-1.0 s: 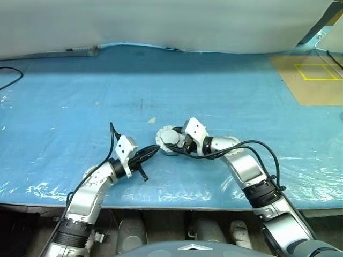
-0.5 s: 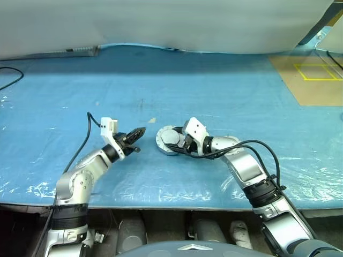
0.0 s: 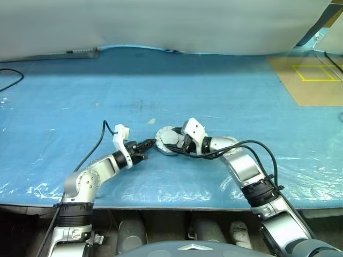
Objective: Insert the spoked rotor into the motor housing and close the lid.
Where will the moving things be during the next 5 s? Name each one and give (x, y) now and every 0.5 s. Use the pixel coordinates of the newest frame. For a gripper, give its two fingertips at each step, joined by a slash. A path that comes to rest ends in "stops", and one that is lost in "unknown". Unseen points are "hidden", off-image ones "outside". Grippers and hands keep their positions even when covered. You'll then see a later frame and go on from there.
round silver lid: (169, 139) (169, 139) (170, 139) (173, 140) (176, 140) (176, 141) (174, 142) (173, 135) (167, 115) (163, 115) (160, 115)
silver motor housing: (169, 143) (170, 143) (170, 143) (173, 143) (176, 144) (176, 145) (175, 146) (173, 139) (167, 119) (163, 118) (160, 118)
left gripper: (156, 140)/(155, 142) (158, 139)/(158, 141) (161, 139)/(160, 141) (164, 139)/(163, 141) (167, 139)/(166, 141) (167, 140)/(165, 142) (164, 141)/(163, 143) (161, 128)/(160, 131) (155, 116)/(154, 124) (158, 108)/(157, 127) (161, 108)/(158, 124)
right gripper: (164, 145)/(171, 129) (164, 145)/(172, 129) (164, 145)/(172, 129) (171, 136)/(181, 127) (180, 133)/(189, 133) (181, 141)/(184, 145) (183, 141)/(186, 146) (182, 134)/(185, 140) (177, 115)/(179, 122) (173, 115)/(176, 123) (171, 116)/(174, 124)

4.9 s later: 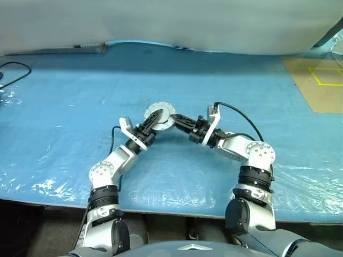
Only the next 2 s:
round silver lid: (161, 116) (155, 111) (150, 101) (147, 100) (143, 105)
silver motor housing: (161, 119) (155, 114) (150, 104) (147, 103) (143, 108)
left gripper: (162, 109)/(159, 126) (157, 105)/(154, 118) (152, 95)/(149, 108) (149, 92)/(145, 107) (144, 96)/(138, 112)
right gripper: (171, 115)/(175, 123) (170, 121)/(173, 126) (171, 128)/(182, 124) (171, 134)/(188, 124) (171, 137)/(188, 126)

